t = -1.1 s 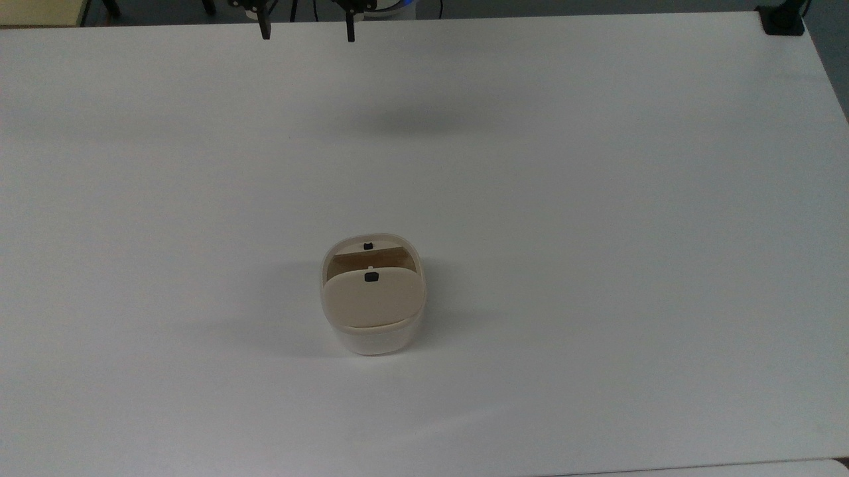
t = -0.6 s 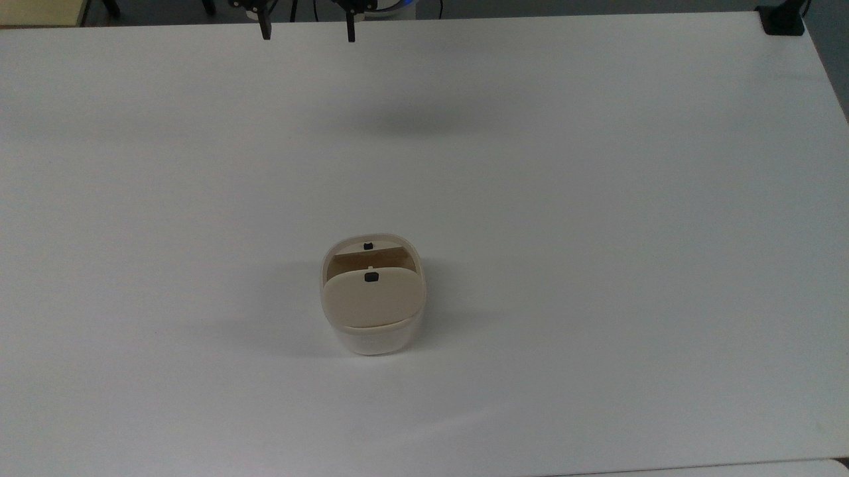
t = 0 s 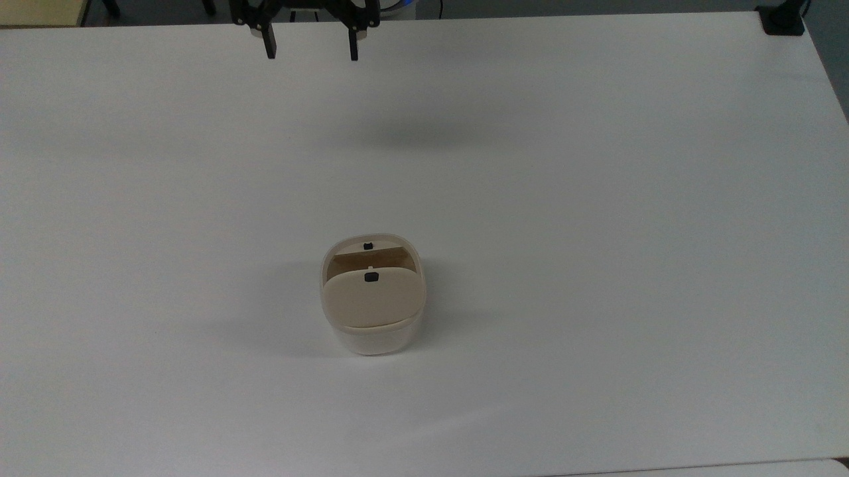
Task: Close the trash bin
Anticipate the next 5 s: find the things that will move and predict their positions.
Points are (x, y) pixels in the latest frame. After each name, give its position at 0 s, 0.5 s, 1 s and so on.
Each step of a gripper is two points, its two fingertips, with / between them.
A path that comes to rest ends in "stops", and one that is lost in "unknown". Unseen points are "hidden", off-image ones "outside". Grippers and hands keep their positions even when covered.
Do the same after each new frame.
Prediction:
beige trash bin lid: (373, 297) (373, 297) (373, 297) (373, 297) (372, 294) (372, 290) (371, 283) stops
gripper: (278, 57)/(352, 58) (294, 144)/(333, 156) (329, 248)/(329, 249) (376, 280)/(377, 281) (370, 281)/(370, 282) (366, 281)/(367, 281) (359, 251)/(359, 252) (367, 245)/(367, 245) (371, 248)/(371, 248) (357, 206)/(360, 208) (323, 28)/(370, 44)

